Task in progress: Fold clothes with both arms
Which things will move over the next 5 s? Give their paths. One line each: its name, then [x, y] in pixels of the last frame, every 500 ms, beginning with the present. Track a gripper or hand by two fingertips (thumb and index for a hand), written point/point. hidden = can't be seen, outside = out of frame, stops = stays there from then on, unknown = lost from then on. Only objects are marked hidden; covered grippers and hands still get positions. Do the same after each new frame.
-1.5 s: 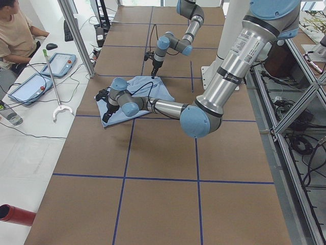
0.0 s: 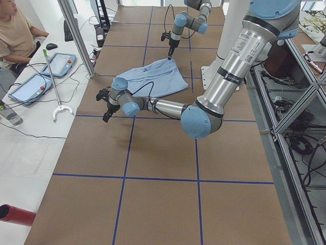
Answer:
light blue shirt: [152, 80] [158, 78] [164, 77] stops
robot's right gripper: [169, 60]/[169, 60] [185, 59]/[185, 59] [188, 62]/[189, 59] [191, 66]/[189, 60] [192, 68]/[188, 62] [193, 68]/[189, 63] [194, 69]/[190, 64] [192, 68]/[191, 66] [192, 67]/[192, 67] [192, 69]/[191, 67] [193, 70]/[190, 67]

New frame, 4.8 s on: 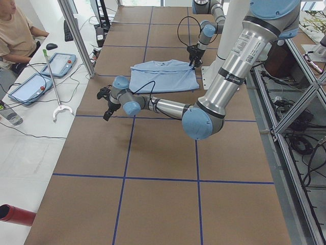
robot's left gripper: [107, 120]/[115, 111] [107, 120]/[115, 111] [107, 119]/[115, 111] [109, 120]/[116, 111] [109, 120]/[116, 111] [109, 120]/[116, 111] [110, 119]/[117, 110] [128, 108]/[133, 97] [158, 93]/[159, 81] [182, 89]/[180, 77] [194, 89]/[191, 79]
robot's right gripper: [193, 70]/[190, 67] [192, 69]/[191, 68] [190, 68]/[190, 68] [188, 61]/[188, 61] [192, 58]/[192, 58] [194, 59]/[193, 57] [187, 59]/[185, 53] [184, 58]/[183, 54] [182, 55]/[183, 53] [178, 54]/[180, 52] [178, 54]/[179, 52]

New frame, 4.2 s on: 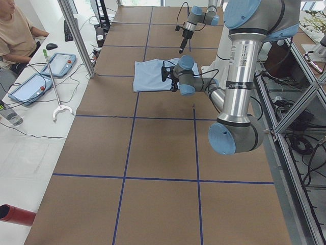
person's hand: outside [23, 28]/[27, 26] [16, 18]/[19, 14] [10, 11]/[12, 5] [9, 12]/[9, 7] [7, 14]/[6, 9] stops
robot's left gripper: [171, 89]/[171, 77] [189, 89]/[186, 78] [196, 89]/[193, 79] [199, 88]/[196, 79] [199, 87]/[196, 79] [199, 87]/[196, 79] [200, 87]/[197, 79] [199, 85]/[197, 80] [198, 82]/[198, 82] stops
robot's right gripper: [180, 54]/[181, 53] [178, 54]/[179, 52] [178, 54]/[179, 52] [178, 54]/[179, 53] [178, 54]/[179, 53] [178, 54]/[179, 53] [178, 54]/[179, 53] [178, 54]/[180, 53] [178, 55]/[181, 54] [181, 58]/[186, 56] [185, 61]/[189, 58]

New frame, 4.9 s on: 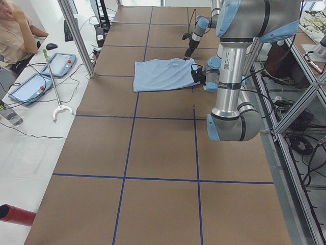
robot's left gripper: [198, 81]/[198, 80] [198, 80]/[198, 80] [198, 80]/[198, 80] [198, 80]/[198, 80] [198, 80]/[198, 80] [198, 79]/[198, 79] [201, 69]/[201, 69] [202, 61]/[202, 60] [186, 66]/[185, 66] [175, 76]/[175, 76] [168, 79]/[168, 78]
robot's right gripper: [185, 61]/[189, 58] [186, 63]/[190, 60] [185, 64]/[188, 60] [183, 63]/[186, 60] [183, 63]/[185, 62] [184, 63]/[184, 63] [184, 59]/[184, 59] [184, 51]/[185, 51] [174, 55]/[174, 55] [162, 61]/[162, 61] [156, 65]/[156, 65]

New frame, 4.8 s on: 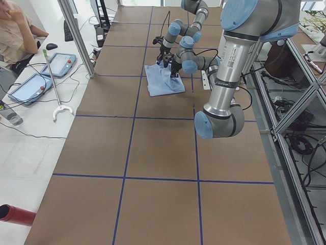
robot's left gripper: [171, 77]/[171, 77] [166, 81]/[166, 80] [164, 81]/[164, 81] [164, 82]/[163, 76] [163, 83]/[162, 73] [163, 83]/[162, 72] [163, 83]/[162, 72] [163, 83]/[162, 72] [164, 83]/[163, 73] [163, 86]/[160, 76] [161, 85]/[159, 80]
robot's right gripper: [158, 64]/[158, 64] [155, 65]/[155, 65] [153, 64]/[154, 64] [150, 65]/[154, 60] [157, 69]/[161, 64] [160, 71]/[162, 68] [157, 68]/[157, 68] [146, 67]/[147, 67] [141, 68]/[142, 65] [139, 65]/[142, 59] [139, 65]/[142, 59]

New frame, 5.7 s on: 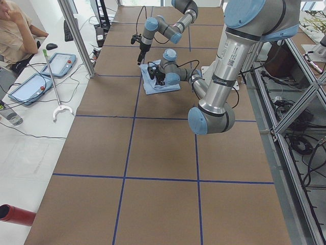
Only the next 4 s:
robot's left gripper: [157, 84]/[157, 84] [149, 91]/[149, 91] [148, 93]/[147, 91] [148, 92]/[145, 82] stops
robot's right gripper: [139, 65]/[142, 59] [140, 64]/[143, 58] [145, 64]/[148, 58] [155, 69]/[158, 63] [158, 71]/[161, 66] [158, 71]/[161, 68] [159, 70]/[159, 69] [159, 69]/[159, 68] [160, 69]/[163, 65]

